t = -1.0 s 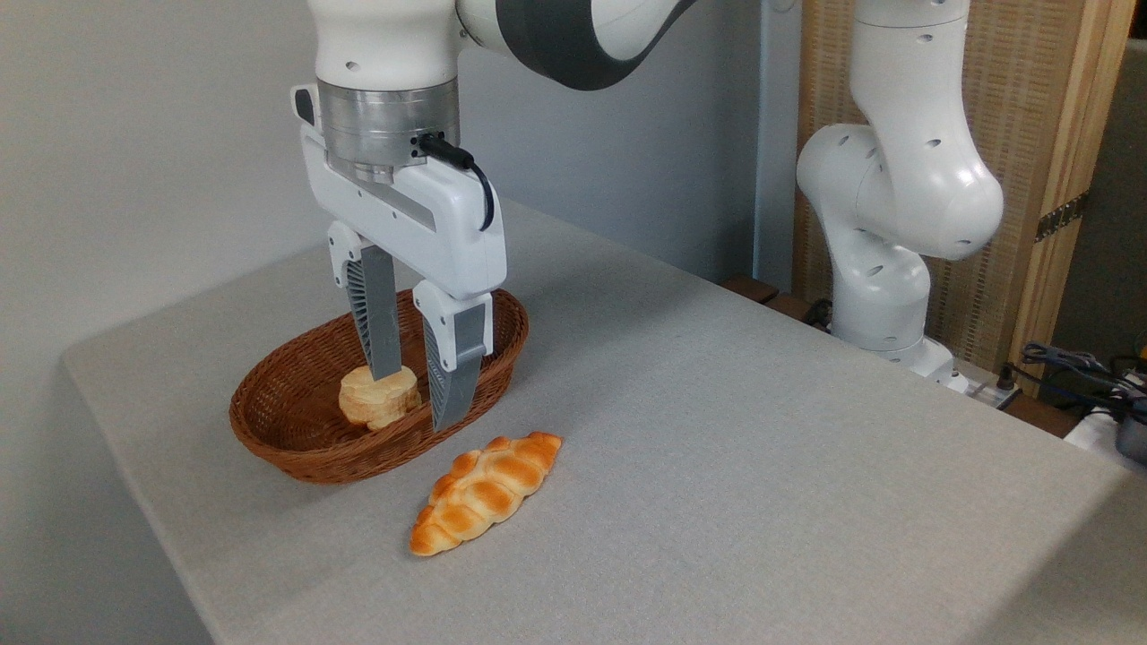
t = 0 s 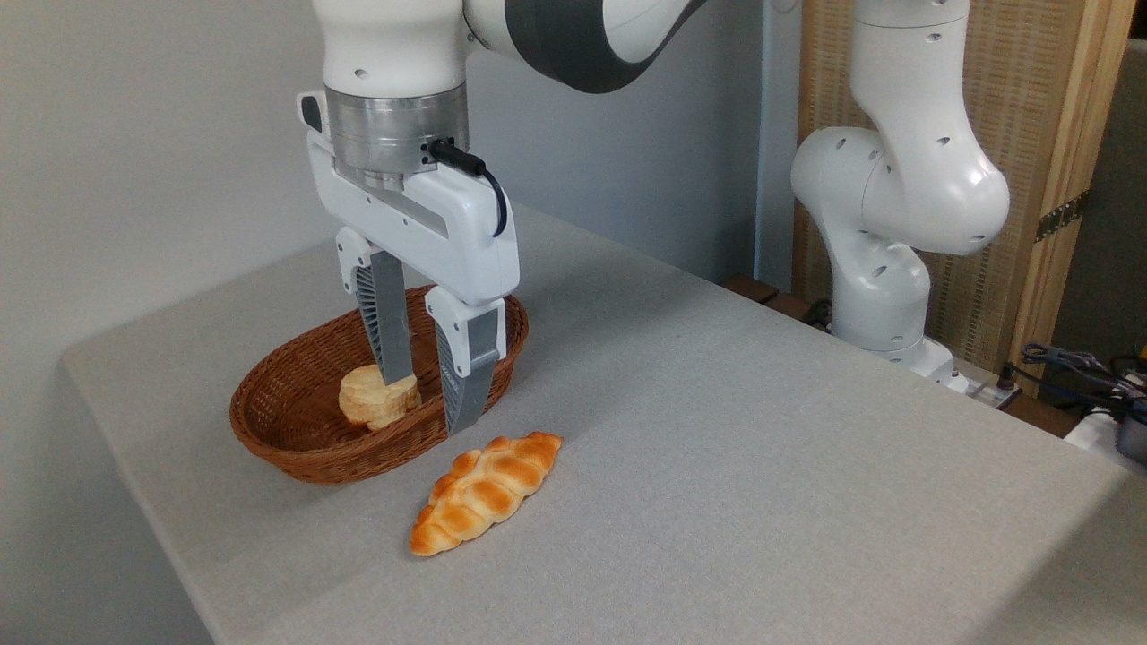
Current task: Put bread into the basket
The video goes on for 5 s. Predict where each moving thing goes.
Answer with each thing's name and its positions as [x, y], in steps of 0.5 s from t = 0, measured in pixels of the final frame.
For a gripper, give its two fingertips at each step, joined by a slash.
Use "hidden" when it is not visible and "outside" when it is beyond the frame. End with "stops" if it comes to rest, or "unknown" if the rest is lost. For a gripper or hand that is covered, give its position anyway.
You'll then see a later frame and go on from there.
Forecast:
golden braided bread: [486, 491] [486, 491] [486, 491] [486, 491] [486, 491] [485, 488] [466, 448] [402, 357] [379, 361] [368, 369] [366, 381]
robot gripper: [396, 382]/[459, 430] [459, 416]/[520, 462] [459, 462]/[513, 502] [454, 471]/[505, 513] [452, 475]/[502, 517] [456, 475]/[495, 505] [439, 432]/[473, 459] [378, 340]/[410, 367] [358, 344]/[388, 372] [347, 345]/[388, 380] [343, 344]/[401, 389]

